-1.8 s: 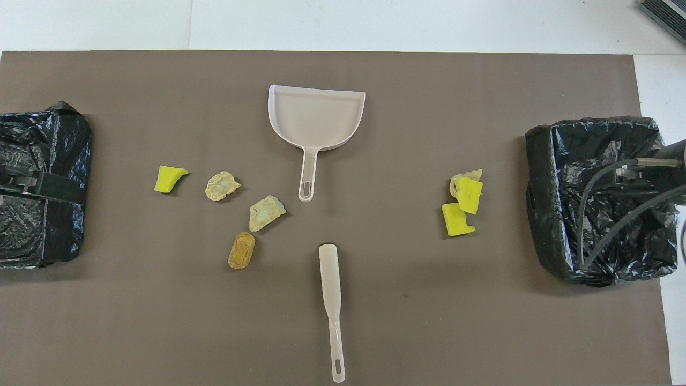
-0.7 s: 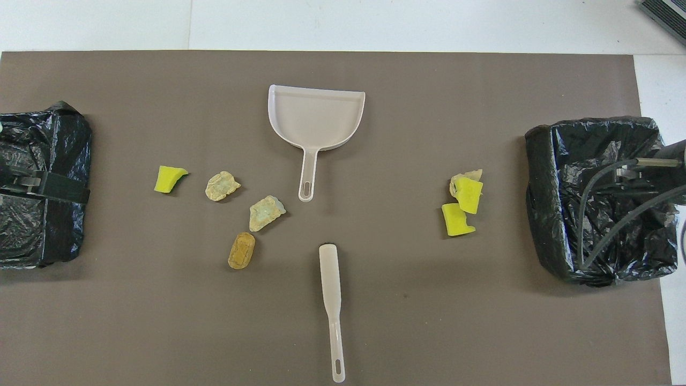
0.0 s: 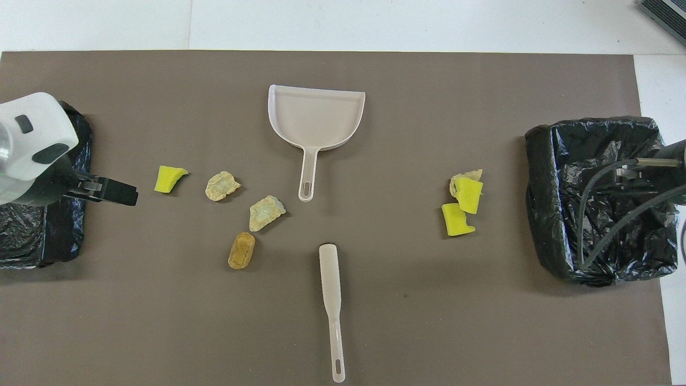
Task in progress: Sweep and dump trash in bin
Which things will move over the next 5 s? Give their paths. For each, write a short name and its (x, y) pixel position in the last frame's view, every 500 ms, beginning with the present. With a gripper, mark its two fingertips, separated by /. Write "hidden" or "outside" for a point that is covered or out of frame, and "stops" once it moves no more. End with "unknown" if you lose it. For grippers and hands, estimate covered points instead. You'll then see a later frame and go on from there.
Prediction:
beige dustpan: (315, 127) (315, 127) (315, 127) (315, 127) (315, 127) (315, 127) (315, 127) (315, 127) (315, 127) (315, 127) (333, 116)
beige hand brush: (332, 308) (332, 308) (332, 308) (332, 308) (333, 308) (334, 309) (318, 313) (245, 305) (166, 245) (125, 203) (133, 193)
robot's left gripper: (130, 197)/(77, 187) (184, 209)/(134, 197) (272, 252)/(226, 241) (338, 312)/(296, 304) (355, 339)/(315, 332) (344, 337)/(328, 334) (328, 337)/(316, 336) (254, 333)/(240, 334) (174, 278)/(159, 280) (124, 234)/(111, 234) (124, 219)/(112, 218)
robot's right gripper: (643, 193)/(584, 188) (643, 193)/(584, 188) (643, 194)/(584, 189) (630, 198)/(572, 195) (547, 173)/(496, 175) (430, 167)/(386, 164) (363, 166)/(321, 158) (331, 168)/(292, 159) (315, 181)/(280, 176) (319, 178)/(293, 175) (324, 169)/(311, 168)

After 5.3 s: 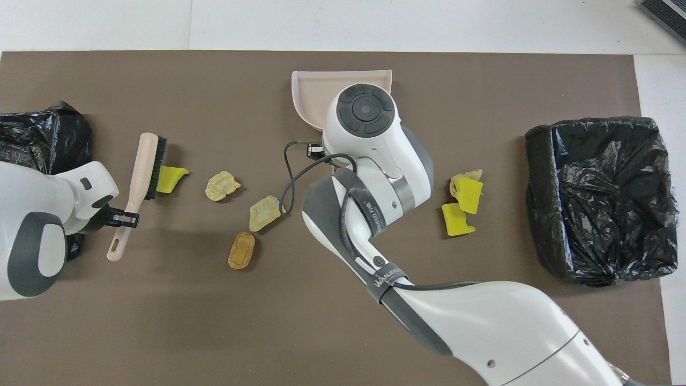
beige dustpan: (343, 110) (366, 123) (358, 202) (344, 226) (324, 231) (316, 247) (316, 248) (316, 249) (317, 253) (315, 255) (310, 248)
beige hand brush: (140, 190) (186, 207) (196, 210) (186, 216) (192, 217) (210, 224) (227, 235) (261, 264) (248, 278) (230, 288) (243, 276)
small yellow sponge piece: (170, 178) (212, 194) (226, 197) (225, 197) (227, 198) (238, 200) (255, 210) (292, 239) (294, 249) (288, 250) (294, 248)
small pale crumpled scrap: (222, 187) (235, 191) (251, 197) (250, 196) (251, 196) (260, 197) (276, 205) (316, 229) (320, 236) (315, 236) (315, 228)
large pale crumpled scrap: (266, 212) (266, 212) (266, 212) (266, 212) (266, 214) (269, 216) (280, 225) (311, 257) (323, 268) (324, 267) (318, 260)
brown oval nugget: (241, 250) (241, 250) (241, 250) (241, 250) (241, 250) (241, 250) (241, 250) hidden (253, 241) (253, 241) (268, 238)
robot's left gripper: (134, 220)/(122, 218) (181, 239)/(170, 236) (192, 240)/(180, 238) (187, 246)/(174, 247) (189, 245)/(177, 243) (205, 248)/(193, 246) (223, 260)/(212, 256) (269, 299)/(258, 294) (256, 304)/(243, 307) (246, 311)/(234, 316) (250, 302)/(238, 302)
robot's right gripper: (346, 160)/(332, 160) (399, 176)/(384, 180) (414, 239)/(404, 250) (411, 252)/(406, 266) (389, 251)/(385, 264) (385, 263)/(381, 276) (383, 265)/(378, 278) (378, 267)/(373, 280) (382, 266)/(378, 279) (381, 264)/(378, 278) (376, 257)/(372, 270)

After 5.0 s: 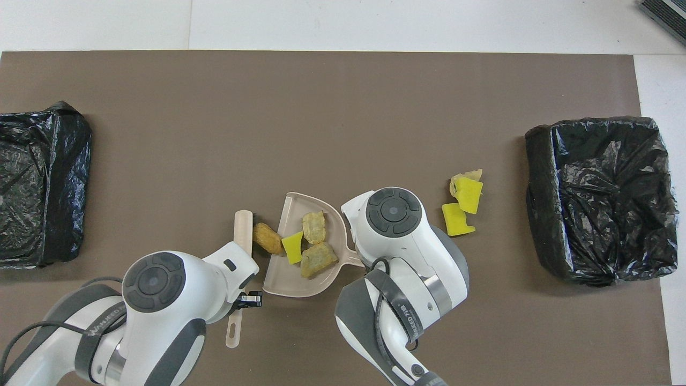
beige dustpan: (310, 248) (310, 248) (310, 248) (307, 239) (321, 214) (364, 196) (443, 191) (543, 208) (623, 226) (657, 232) (679, 235)
beige hand brush: (239, 274) (284, 293) (255, 265) (228, 251) (211, 240) (226, 245) (281, 285) (305, 313) stops
small yellow sponge piece: (293, 247) (310, 257) (302, 258) (298, 250) (309, 224) (350, 207) (430, 206) (528, 224) (610, 241) (625, 242) (622, 239)
small pale crumpled scrap: (314, 227) (322, 230) (323, 231) (320, 224) (334, 201) (376, 181) (450, 175) (544, 190) (625, 207) (626, 212) (606, 214)
large pale crumpled scrap: (317, 259) (324, 267) (322, 267) (318, 259) (329, 236) (371, 218) (451, 216) (548, 232) (632, 251) (646, 255) (641, 255)
brown oval nugget: (268, 238) hidden (282, 249) (279, 240) (290, 213) (331, 195) (409, 195) (505, 214) (586, 229) (596, 230) (587, 226)
robot's left gripper: (245, 300)/(232, 300) (287, 322)/(275, 320) (258, 294)/(246, 293) (234, 282)/(221, 282) (215, 267)/(202, 268) (222, 267)/(210, 267) (289, 306)/(277, 307) (315, 341)/(303, 343) (321, 334)/(294, 340) (297, 273)/(255, 281) (248, 220)/(203, 225)
robot's right gripper: (376, 257)/(372, 270) (376, 256)/(372, 270) (376, 256)/(372, 269) (374, 253)/(370, 266) (383, 232)/(379, 245) (431, 207)/(427, 220) (513, 197)/(511, 212) (627, 210)/(628, 226) outside outside outside

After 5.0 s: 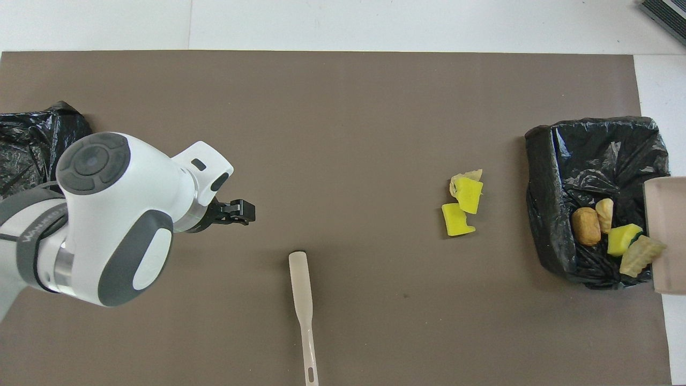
beige dustpan: (681, 235) (680, 228) (652, 204) (585, 174) (505, 164) (426, 154) (371, 149) (321, 165) stops
small pale crumpled scrap: (605, 214) (594, 199) (594, 199) hidden hidden hidden (594, 199) stops
large pale crumpled scrap: (641, 255) (611, 229) (611, 229) hidden hidden hidden (611, 229) stops
robot's left gripper: (245, 219)/(200, 223) (171, 205)/(122, 206) (124, 202)/(70, 200) (90, 200)/(30, 195) (91, 200)/(32, 194) (90, 199)/(29, 193) (91, 199)/(31, 193) (92, 196)/(32, 189) (97, 188)/(39, 182) (136, 176)/(83, 167) (218, 163)/(173, 155)
robot's right gripper: outside outside outside (662, 186)/(655, 203) (533, 197)/(518, 207) (409, 206)/(393, 207) (339, 218)/(325, 217) (326, 217)/(313, 216) (338, 225)/(306, 223) (333, 278)/(291, 280) (325, 353)/(285, 359)

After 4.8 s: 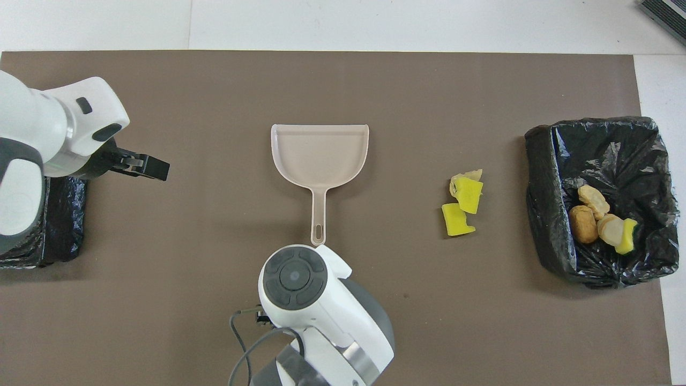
beige dustpan: (319, 163) (319, 163) (319, 163) (319, 163) (319, 163) (313, 160) (304, 159) (303, 160) (304, 162) (306, 164) (300, 162)
beige hand brush: hidden hidden (303, 315) (313, 316) (352, 303) (432, 255) (481, 228) (502, 223) (517, 221) (520, 222) (513, 225)
robot's left gripper: (181, 170)/(133, 160) (271, 164)/(228, 157) (322, 190)/(281, 188) (336, 208)/(297, 206) (327, 216)/(311, 216) (319, 213)/(306, 213) (293, 209)/(281, 206) (285, 210)/(273, 206) (290, 216)/(267, 207) (283, 218)/(270, 213) (257, 211)/(246, 202)
robot's right gripper: (320, 335)/(278, 340) (329, 352)/(291, 358) (323, 348)/(298, 351) (319, 349)/(308, 351) (366, 332)/(354, 334) (441, 294)/(428, 294) (499, 253)/(486, 252) (527, 246)/(514, 246) (527, 252)/(514, 252) (530, 252)/(518, 252) (523, 255)/(511, 255)

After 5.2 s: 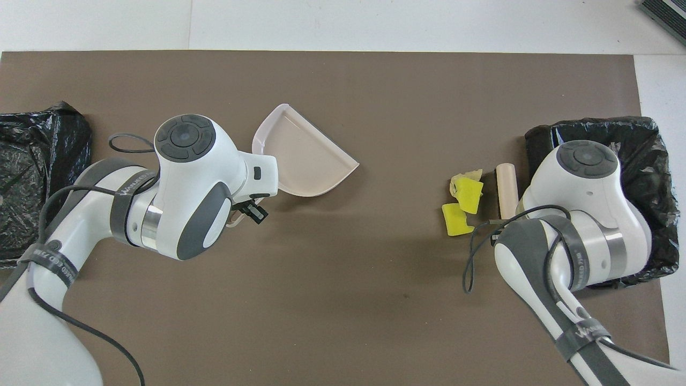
beige dustpan: (295, 161) (286, 182) (292, 202) (296, 202) (302, 204) (306, 202) (309, 198) (300, 196) (273, 188) (212, 168) (176, 161)
beige hand brush: (511, 224) (488, 222) (477, 224) (457, 229) (418, 229) (374, 227) (344, 229) hidden (453, 233) (411, 244) (373, 254)
yellow sponge block: (468, 194) (468, 194) (462, 196) (443, 198) (406, 198) (359, 198) (325, 204) (306, 206) (279, 196) (215, 176) (177, 169)
notched yellow sponge piece: (457, 220) (457, 220) (450, 221) (433, 223) (397, 223) (355, 223) (321, 225) (301, 224) (275, 218) (215, 201) (179, 195)
thin pale scrap: (464, 181) (464, 181) (458, 183) (439, 187) (404, 186) (358, 185) (328, 192) (309, 192) (286, 183) (228, 162) (193, 155)
robot's left gripper: (250, 210)/(239, 201) (218, 214)/(213, 200) (223, 222)/(220, 208) (226, 220)/(223, 206) (234, 221)/(232, 207) (238, 219)/(236, 205) (244, 215)/(242, 201) (234, 213)/(232, 199) (205, 204)/(204, 191) (138, 182)/(137, 167) (44, 187)/(44, 171)
robot's right gripper: (519, 253)/(507, 253) (494, 251)/(483, 249) (484, 255)/(473, 253) (455, 261)/(444, 258) (414, 259)/(404, 256) (376, 261)/(365, 259) (341, 266)/(330, 264) (356, 269)/(345, 269) (440, 266)/(427, 266) (457, 267)/(445, 268) (356, 298)/(344, 298)

